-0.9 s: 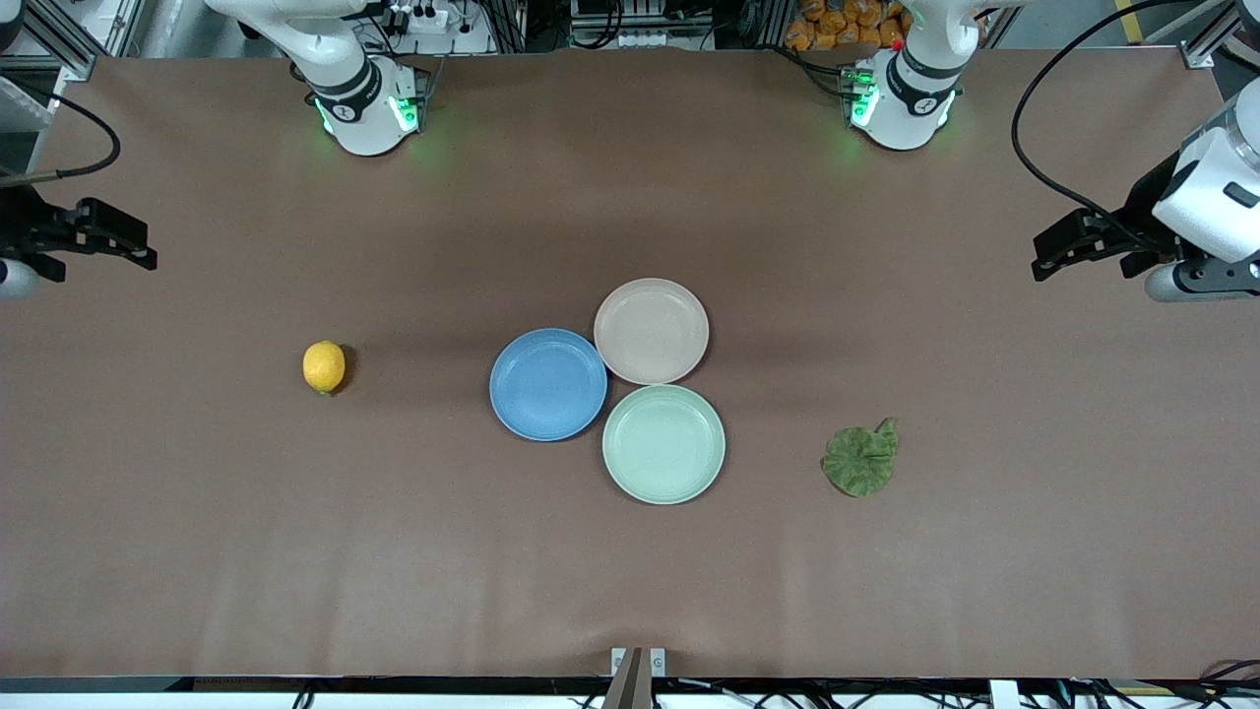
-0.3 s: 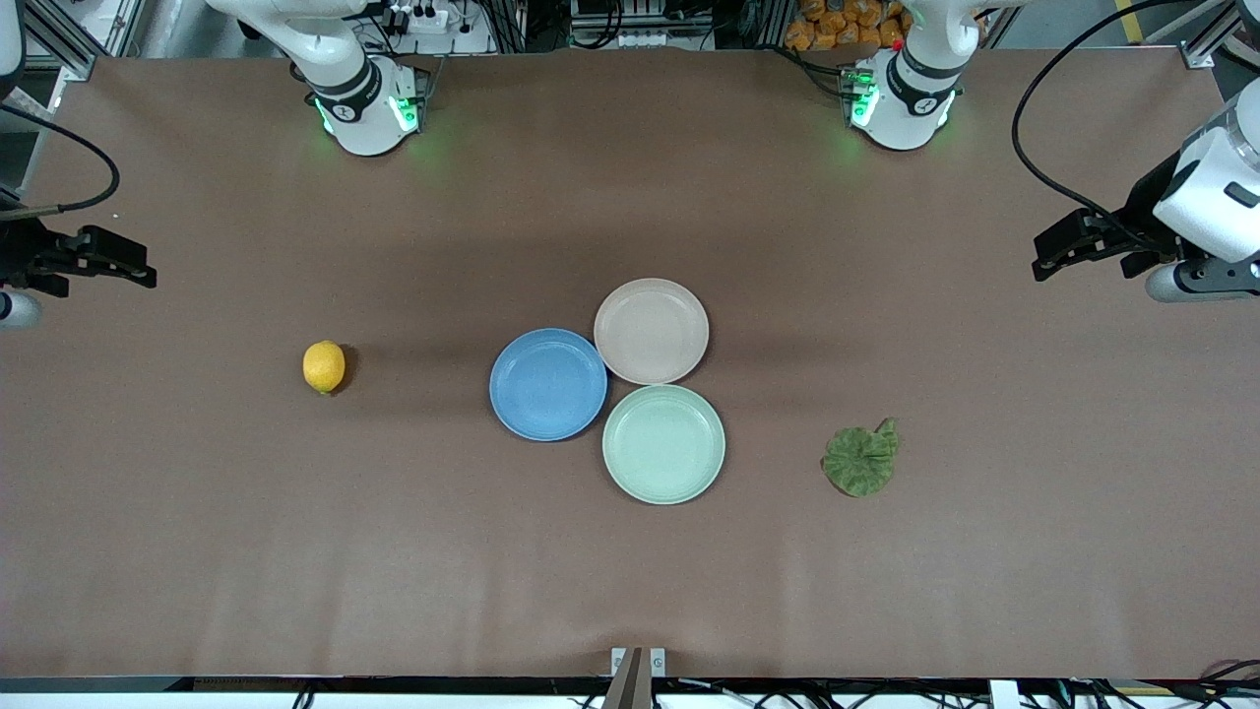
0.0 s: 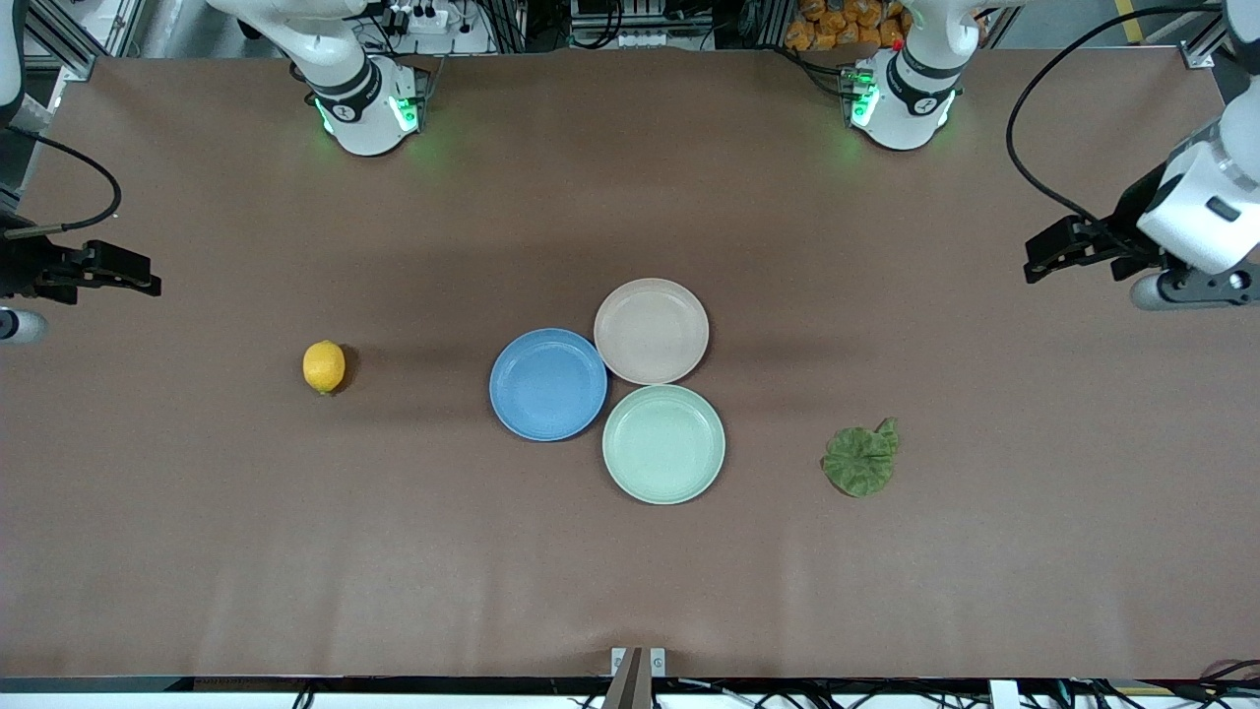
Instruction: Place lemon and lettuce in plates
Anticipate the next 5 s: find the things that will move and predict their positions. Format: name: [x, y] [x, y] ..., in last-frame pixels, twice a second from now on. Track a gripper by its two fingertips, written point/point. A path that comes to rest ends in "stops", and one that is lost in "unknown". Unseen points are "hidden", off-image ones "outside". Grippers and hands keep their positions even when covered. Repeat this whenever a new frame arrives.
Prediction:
yellow lemon: [323, 366] [323, 366] [323, 366] [323, 366] [323, 366] [323, 366] [360, 368] [452, 372] [536, 377] [539, 384] [540, 389]
green lettuce leaf: [860, 459] [860, 459] [860, 459] [859, 460] [858, 461] [853, 462] [825, 446] [764, 406] [706, 369] [676, 357] [659, 347]
robot's left gripper: [1030, 277]/[1110, 274] [950, 342]/[1016, 341] [888, 401]/[944, 401] [854, 425]/[906, 428] [852, 434]/[900, 439] [862, 440]/[871, 441] [845, 437]/[847, 437] [766, 383]/[768, 382] [704, 337]/[705, 336] [659, 319]/[661, 318] [642, 352]/[667, 331]
robot's right gripper: [79, 296]/[156, 287] [86, 296]/[162, 287] [149, 329]/[216, 323] [238, 379]/[292, 376] [281, 376]/[330, 374] [307, 375]/[342, 373] [310, 377]/[341, 375] [425, 385]/[459, 383] [522, 384]/[555, 385] [518, 386]/[559, 388] [473, 414]/[525, 421]

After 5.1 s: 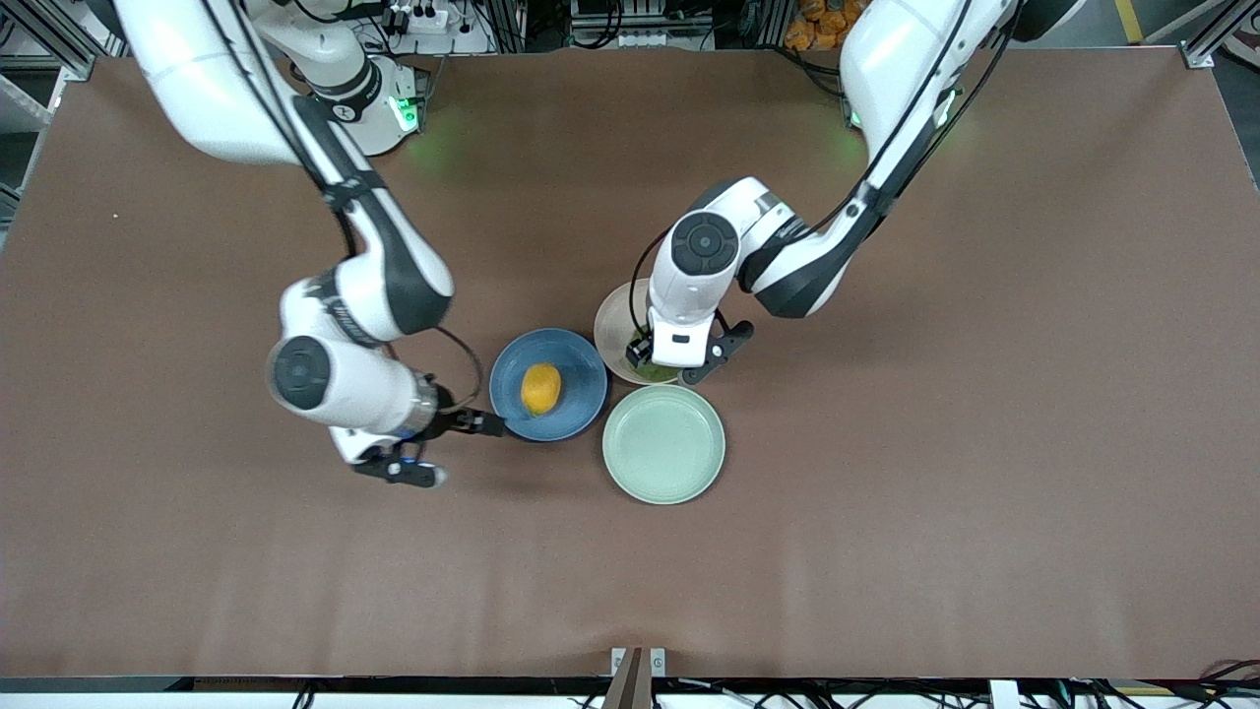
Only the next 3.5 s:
robot's left gripper: [643, 357]/[675, 330] [696, 356]/[754, 330] [818, 356]/[888, 337] [940, 316]/[1016, 300] [1023, 301]/[1103, 293] [1053, 291]/[1137, 285] [1061, 281]/[1146, 275] [1053, 267]/[1136, 263]
robot's right gripper: [448, 420]/[500, 429] [259, 412]/[318, 417] [95, 364]/[167, 364] [47, 299]/[130, 301] [20, 292]/[108, 293] [33, 265]/[121, 264] [42, 255]/[129, 255] [43, 250]/[131, 249]

